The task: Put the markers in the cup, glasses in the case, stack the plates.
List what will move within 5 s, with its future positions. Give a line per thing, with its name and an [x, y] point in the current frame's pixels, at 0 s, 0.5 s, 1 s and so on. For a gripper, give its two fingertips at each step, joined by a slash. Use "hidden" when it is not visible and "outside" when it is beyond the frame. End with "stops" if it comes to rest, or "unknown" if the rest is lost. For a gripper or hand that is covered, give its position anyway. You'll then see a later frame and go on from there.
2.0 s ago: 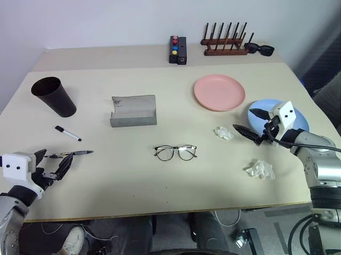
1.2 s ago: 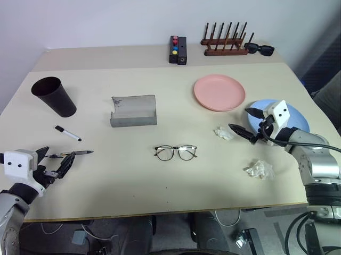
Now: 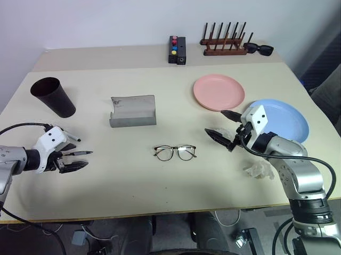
dark grey pen: [69, 154] [69, 166] [62, 112] [4, 43] [12, 47] [27, 63] [31, 69] hidden hidden hidden hidden
left gripper: [77, 146]/[88, 163] [82, 155]/[84, 158] [63, 106]/[66, 110] [2, 29]/[5, 30] [6, 37]/[10, 38] [22, 53]/[26, 53] [27, 60]/[31, 60] [4, 71]/[42, 62] [32, 81]/[64, 84] [26, 116]/[56, 116] [49, 120]/[73, 125]
right gripper: [221, 112]/[205, 129] [189, 129]/[180, 153] [165, 129]/[159, 157] [153, 126]/[147, 155] [150, 120]/[141, 148] [151, 119]/[141, 147] [151, 120]/[141, 147] [150, 119]/[141, 146] stops

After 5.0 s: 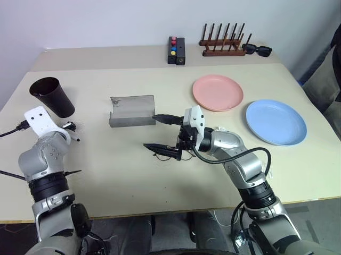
white marker with black cap: [68, 133] [63, 135] hidden hidden [29, 71] [30, 71] [32, 73] hidden hidden [53, 98] [53, 98]
left gripper: [49, 120]/[73, 125] [56, 127]/[60, 128] [0, 82]/[0, 80] [0, 34]/[1, 33] [16, 55]/[19, 55] [24, 65]/[28, 64] [26, 66]/[30, 66] [7, 73]/[43, 65] [59, 53]/[87, 58] [114, 104]/[126, 119] [123, 121]/[128, 129]
right gripper: [152, 117]/[143, 145] [152, 116]/[143, 143] [148, 115]/[137, 142] [139, 108]/[126, 134] [142, 107]/[129, 133] [143, 107]/[129, 132] [143, 107]/[129, 132] [143, 107]/[129, 132] [155, 109]/[143, 134] [157, 115]/[149, 142] [162, 118]/[155, 146]

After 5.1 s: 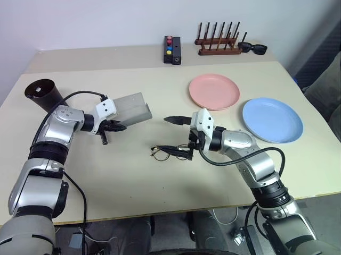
grey glasses case: [126, 111] [129, 125] [132, 138] stops
thin-framed eyeglasses: [175, 152] [175, 154] [174, 155] [174, 155] [174, 155] [175, 155] [176, 155] [178, 158] [173, 149] [138, 121] [132, 139]
left gripper: [123, 123]/[127, 128] [123, 137]/[127, 143] [124, 145]/[127, 153] [130, 123]/[133, 142] [150, 129]/[151, 152] [166, 139]/[166, 157] [181, 149]/[182, 161] [181, 152]/[181, 157] [176, 145]/[176, 149] [141, 118]/[141, 122] [135, 137]/[135, 141]
right gripper: [164, 119]/[156, 147] [165, 121]/[158, 147] [168, 122]/[161, 149] [178, 124]/[171, 151] [185, 130]/[180, 156] [188, 133]/[184, 159] [192, 137]/[188, 162] [192, 136]/[187, 162] [199, 125]/[193, 150] [196, 125]/[189, 150] [182, 132]/[177, 158]

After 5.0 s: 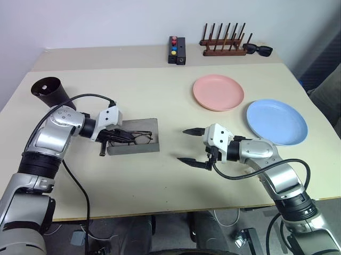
grey glasses case: [134, 137] [134, 137] [134, 137] [135, 138] [136, 145] [137, 149] stops
pink plate: [219, 92] [219, 92] [219, 92] [219, 92] [219, 92] [219, 92] [219, 92] [238, 92] [263, 92] [280, 109] [280, 121]
small crumpled white tissue: hidden hidden [224, 133] [224, 133] [224, 133] [224, 133] [224, 133] [226, 134] [229, 136] stops
left gripper: [135, 137]/[135, 141] [128, 122]/[129, 125] [120, 101]/[120, 104] [121, 116]/[122, 118] [124, 132]/[125, 134] [139, 140]/[139, 142] [159, 141]/[160, 143] [163, 134]/[163, 136] [166, 129]/[167, 131] [174, 127]/[174, 129] [178, 130]/[178, 132]
right gripper: [182, 132]/[177, 158] [181, 132]/[176, 159] [179, 132]/[174, 159] [178, 132]/[173, 159] [178, 132]/[172, 159] [192, 117]/[186, 140] [217, 92]/[210, 108] [236, 99]/[231, 109] [259, 106]/[255, 113] [275, 119]/[271, 128] [256, 124]/[250, 139]

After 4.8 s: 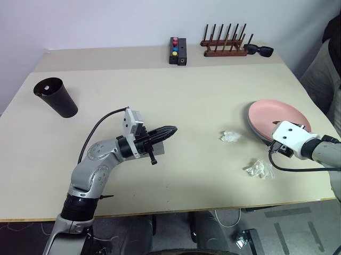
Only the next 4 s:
small crumpled white tissue: [231, 137] [231, 137] [230, 133] [278, 105] [287, 121] stops
large crumpled white tissue: [260, 169] [260, 169] [260, 169] [260, 169] [260, 169] [259, 171] [269, 117] [272, 124] [272, 124]
left gripper: [176, 127]/[177, 130] [180, 134]/[180, 137] [179, 134]/[180, 137] [181, 134]/[182, 137] [188, 135]/[188, 137] [190, 135]/[191, 138] [187, 135]/[187, 137] [184, 134]/[184, 136] [108, 131]/[110, 133]
right gripper: [272, 123]/[268, 137] [231, 126]/[223, 141] [233, 131]/[229, 136] [279, 108]/[277, 111] [297, 118]/[278, 131] [262, 162]/[252, 172] [269, 111]/[264, 113] [276, 114]/[264, 116] [231, 118]/[221, 132]

